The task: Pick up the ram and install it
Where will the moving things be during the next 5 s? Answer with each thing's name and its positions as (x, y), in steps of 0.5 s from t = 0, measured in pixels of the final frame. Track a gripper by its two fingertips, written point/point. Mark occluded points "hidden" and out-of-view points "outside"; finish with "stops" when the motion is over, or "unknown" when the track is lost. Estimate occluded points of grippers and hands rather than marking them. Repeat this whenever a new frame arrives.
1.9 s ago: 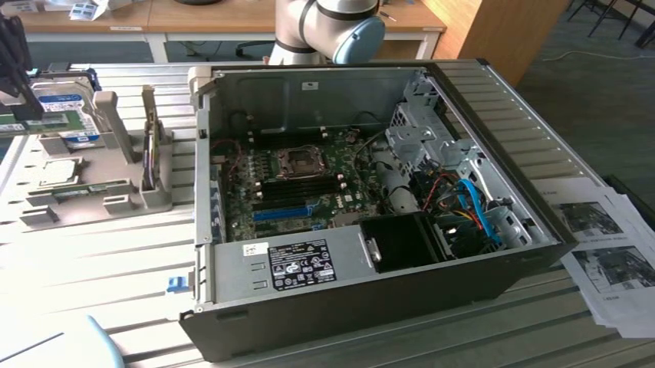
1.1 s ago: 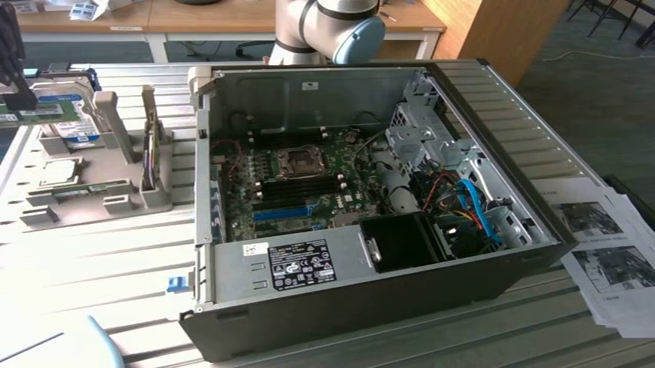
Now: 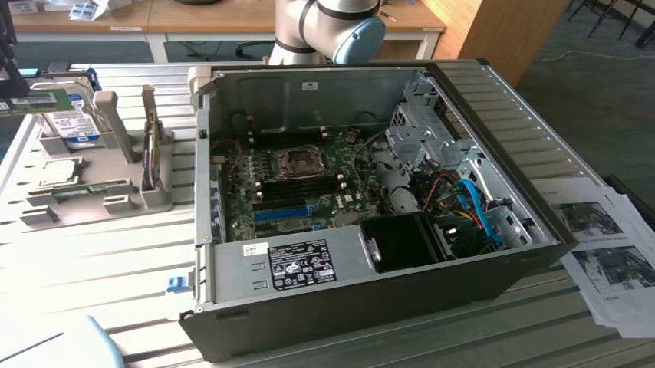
green RAM stick: (0, 104) (0, 104) (2, 104) (5, 103) (12, 103) (18, 103) (25, 102) (30, 101) (37, 101) (43, 101) (49, 101)
black robot gripper: (14, 98)/(16, 94) (14, 98)/(16, 94) (17, 98)/(19, 94) (23, 97)/(25, 93) (29, 97)/(31, 93) (36, 96)/(38, 92) (42, 96)/(44, 92) (48, 96)/(50, 92) (54, 96)/(56, 92) (60, 95)/(62, 91) (66, 95)/(68, 91)

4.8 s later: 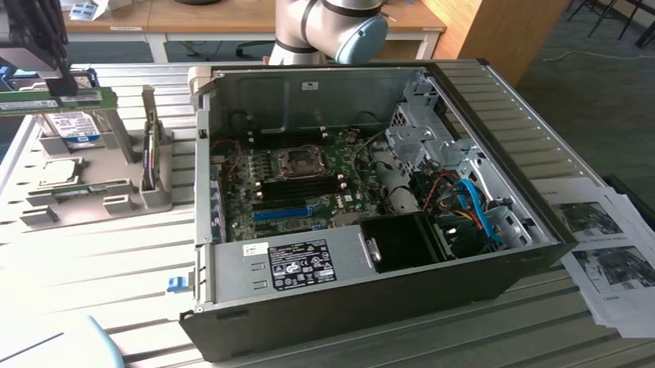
green RAM stick: (46, 101) (52, 101) (59, 100) (67, 100) (75, 99) (84, 99) (92, 99) (100, 99) (108, 98) (116, 98) (126, 97)
black robot gripper: (63, 95)/(65, 91) (70, 95)/(72, 91) (77, 95)/(79, 91) (85, 95)/(87, 91) (93, 94)/(95, 90) (101, 94)/(103, 90) (109, 94)/(111, 90) (118, 93)/(119, 89) (126, 93)/(128, 89) (135, 93)/(136, 89) (144, 92)/(145, 88)

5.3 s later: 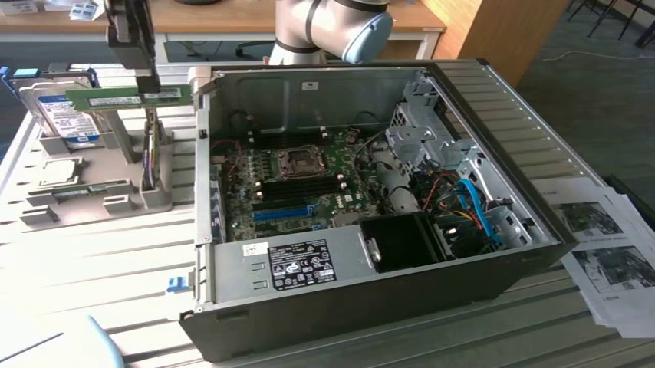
green RAM stick: (131, 97) (139, 97) (147, 96) (155, 96) (163, 96) (170, 95) (177, 95) (184, 95) (190, 95) (196, 95) (202, 95)
black robot gripper: (149, 92)/(150, 88) (158, 92)/(159, 88) (166, 91)/(167, 87) (174, 91)/(175, 87) (182, 91)/(183, 87) (189, 91)/(190, 87) (195, 91)/(196, 87) (202, 90)/(203, 86) (209, 90)/(210, 86) (215, 90)/(216, 86) (221, 90)/(222, 86)

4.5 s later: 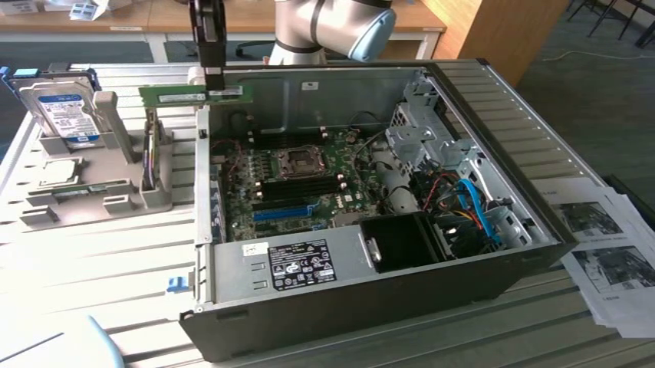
green RAM stick: (196, 95) (202, 95) (208, 95) (213, 94) (219, 94) (228, 93) (236, 92) (248, 92) (254, 91) (261, 91) (269, 91)
black robot gripper: (215, 90)/(216, 86) (221, 90)/(222, 86) (227, 89)/(227, 85) (233, 89)/(233, 85) (238, 89)/(238, 85) (246, 88)/(246, 84) (256, 87)/(256, 83) (267, 87)/(267, 83) (273, 86)/(273, 82) (280, 86)/(280, 82) (289, 86)/(289, 82)

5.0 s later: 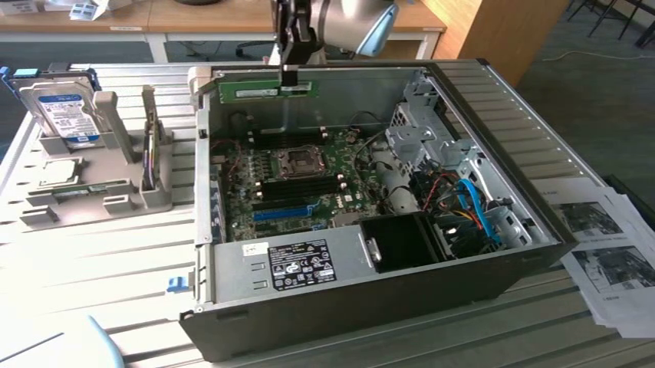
green RAM stick: (269, 91) (277, 91) (285, 90) (291, 90) (295, 90) (297, 90) (298, 90) (298, 92) (297, 94) stops
black robot gripper: (289, 86)/(289, 82) (297, 85)/(296, 81) (305, 85)/(304, 81) (311, 85)/(310, 81) (315, 85)/(314, 81) (318, 85)/(316, 81) (318, 85)/(317, 81) (318, 87)/(317, 83) (318, 89)/(317, 85) stops

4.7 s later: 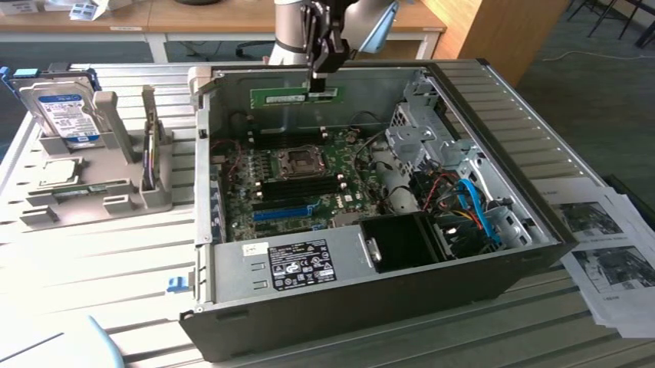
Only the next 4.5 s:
green RAM stick: (297, 97) (296, 100) (296, 104) (296, 107) (295, 111) (295, 114) (295, 118) (295, 122) stops
black robot gripper: (317, 92)/(316, 88) (317, 95)/(316, 91) (317, 99)/(316, 94) (316, 102)/(315, 98) (316, 106)/(315, 101) (316, 109)/(315, 105) (315, 113)/(314, 109) (315, 117)/(314, 112) stops

